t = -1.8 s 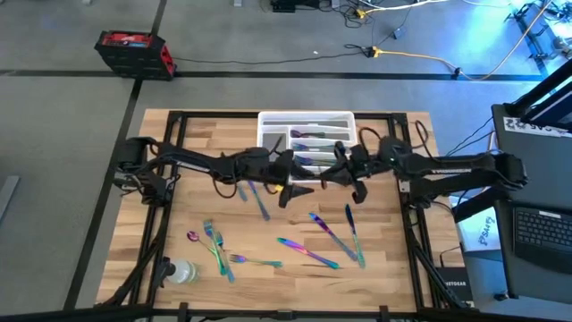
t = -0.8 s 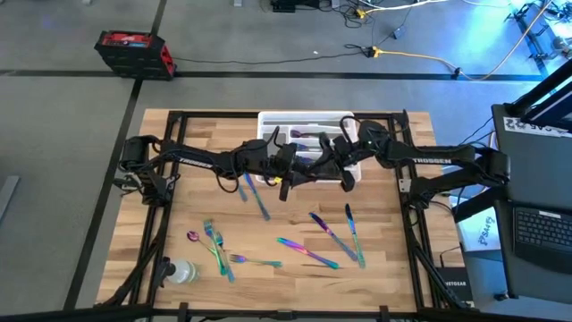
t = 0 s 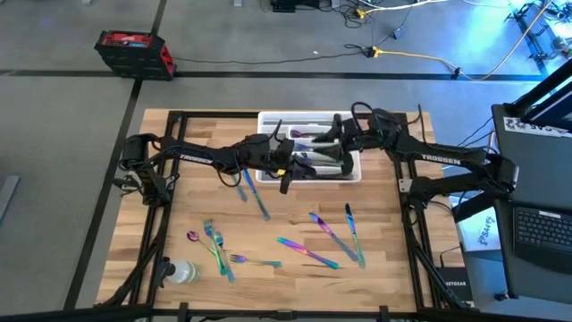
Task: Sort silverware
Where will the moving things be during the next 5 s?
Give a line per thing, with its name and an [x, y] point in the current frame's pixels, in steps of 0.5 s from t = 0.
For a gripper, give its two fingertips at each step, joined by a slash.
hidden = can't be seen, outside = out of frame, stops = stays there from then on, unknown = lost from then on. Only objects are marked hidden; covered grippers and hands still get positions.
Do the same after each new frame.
small iridescent spoon: [313, 166] [308, 132] stops
robot's left gripper: [314, 169]/[314, 169] [303, 135]/[303, 135] [299, 130]/[299, 130] [296, 129]/[296, 129] [294, 124]/[295, 128] [303, 122]/[306, 130] [284, 132]/[288, 138] [276, 155]/[278, 162] [273, 161]/[274, 169] stops
robot's right gripper: [313, 149]/[312, 141] [331, 137]/[334, 127] [343, 139]/[347, 130] [343, 140]/[348, 131] [344, 141]/[348, 132] [335, 140]/[340, 131] [327, 123]/[328, 122] [327, 132]/[327, 132] [315, 136]/[315, 136] [310, 136]/[310, 136] [301, 129]/[301, 129]

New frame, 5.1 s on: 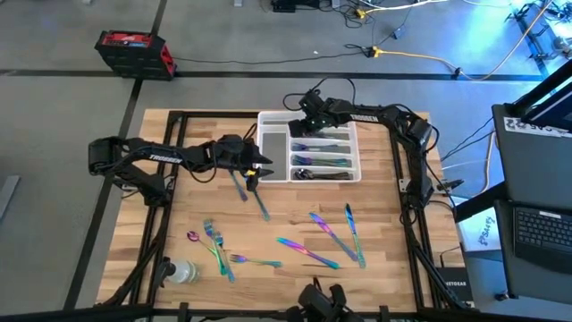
robot's left gripper: [272, 163]/[273, 171] [272, 162]/[273, 171] [272, 162]/[273, 170] [272, 162]/[273, 170] [272, 162]/[273, 170] [272, 163]/[273, 171] [271, 161]/[273, 169] [269, 167]/[270, 176] [264, 203]/[259, 211] [259, 227]/[255, 237] [260, 256]/[256, 266]
robot's right gripper: [302, 130]/[302, 130] [308, 131]/[308, 131] [307, 136]/[307, 136] [300, 133]/[300, 133] [302, 131]/[302, 131] [299, 134]/[299, 134] [293, 133]/[293, 133] [287, 116]/[287, 116] [286, 151]/[286, 151] [305, 197]/[305, 195] [303, 197]/[304, 193]

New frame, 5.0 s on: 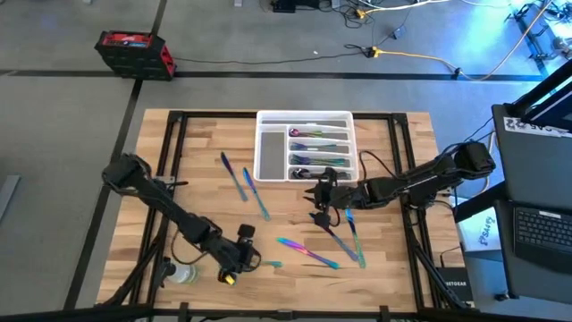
small iridescent fork: [255, 261] [254, 263] [266, 239] [286, 198] [306, 158] [314, 151] [316, 152] [315, 150] stops
robot's left gripper: [260, 256]/[256, 266] [256, 262]/[255, 266] [264, 258]/[264, 258] [286, 216]/[286, 216] [306, 156]/[306, 156] [319, 156]/[319, 156] [315, 158]/[315, 158] [319, 147]/[319, 147] [314, 137]/[314, 137] stops
robot's right gripper: [303, 197]/[304, 193] [305, 194]/[306, 190] [335, 158]/[335, 158] [357, 149]/[357, 149] [361, 139]/[361, 139] [368, 127]/[368, 127] stops

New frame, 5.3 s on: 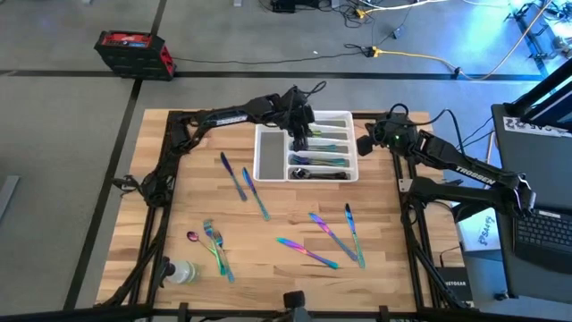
large iridescent fork: [214, 246] [214, 246] [214, 246] [214, 246] [214, 246] [213, 245] [207, 242] [212, 229] [245, 205] [278, 180] [296, 176]
small iridescent fork: [224, 257] [224, 257] [224, 257] [224, 257] [224, 257] [221, 254] [215, 247] [213, 243] [217, 241] [221, 239] [222, 239]
robot's left gripper: [311, 134]/[311, 135] [270, 178]/[271, 178] [222, 216]/[223, 216] [213, 227]/[219, 229] [203, 238]/[216, 240] [206, 239]/[216, 240] [205, 230]/[207, 230] [210, 224]/[210, 224] [232, 193]/[232, 193] [279, 168]/[279, 168] [301, 175]/[301, 175]
robot's right gripper: [366, 125]/[366, 125] [352, 139]/[352, 139] [343, 145]/[343, 145] [330, 154]/[330, 154] [329, 156]/[329, 156] [329, 155]/[329, 155] [329, 155]/[329, 155] [329, 155]/[329, 154] [322, 146]/[322, 145] [300, 173]/[300, 172] [303, 177]/[295, 166]

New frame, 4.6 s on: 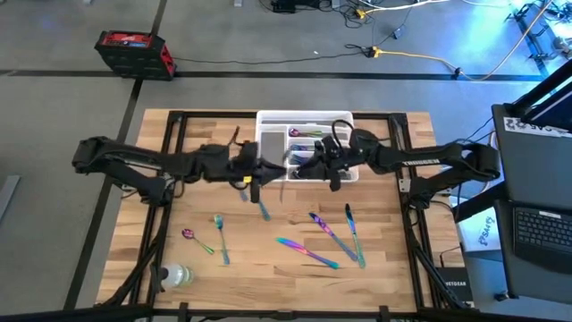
large iridescent fork: [284, 175] [299, 176] [304, 176] [302, 176] [302, 175] [302, 175] [301, 175] [305, 173] [313, 165] [319, 158] [320, 159]
robot's left gripper: [287, 170]/[287, 170] [303, 172]/[303, 173] [303, 171]/[303, 171] [302, 171]/[302, 171] [304, 171]/[304, 171] [304, 173]/[304, 173] [302, 169]/[302, 169] [304, 165]/[299, 172] [294, 184]/[286, 193] [264, 193]/[264, 202] [254, 187]/[256, 198]
robot's right gripper: [298, 173]/[297, 169] [303, 178]/[295, 166] [303, 176]/[297, 167] [308, 185]/[297, 173] [302, 186]/[295, 177] [300, 183]/[298, 180] [299, 178]/[298, 178] [300, 177]/[300, 177] [305, 169]/[305, 169] [315, 146]/[315, 146] [316, 160]/[316, 160]

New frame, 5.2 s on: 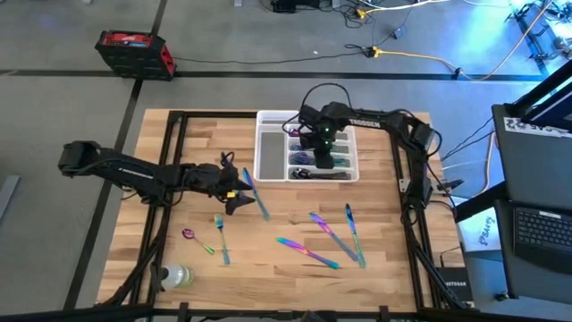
small iridescent fork: [222, 239] [222, 239] [222, 239] [222, 239] [222, 239] [222, 239] [226, 241] [253, 226] [283, 140] [317, 143] [314, 146]
robot's left gripper: [253, 188]/[255, 199] [251, 192]/[254, 202] [240, 211]/[241, 223] [222, 223]/[212, 233] [227, 226]/[214, 231] [223, 229]/[218, 231] [224, 232]/[224, 232] [247, 224]/[247, 224] [281, 177]/[281, 177] [309, 145]/[309, 145] [306, 142]/[306, 143]
robot's right gripper: [316, 161]/[316, 161] [317, 160]/[317, 156] [310, 151]/[310, 145] [309, 164]/[308, 157] [317, 170]/[317, 163] [319, 172]/[319, 165] [320, 172]/[320, 165] [331, 145]/[333, 137] [352, 144]/[356, 138] [355, 147]/[360, 142] [356, 147]/[360, 142]

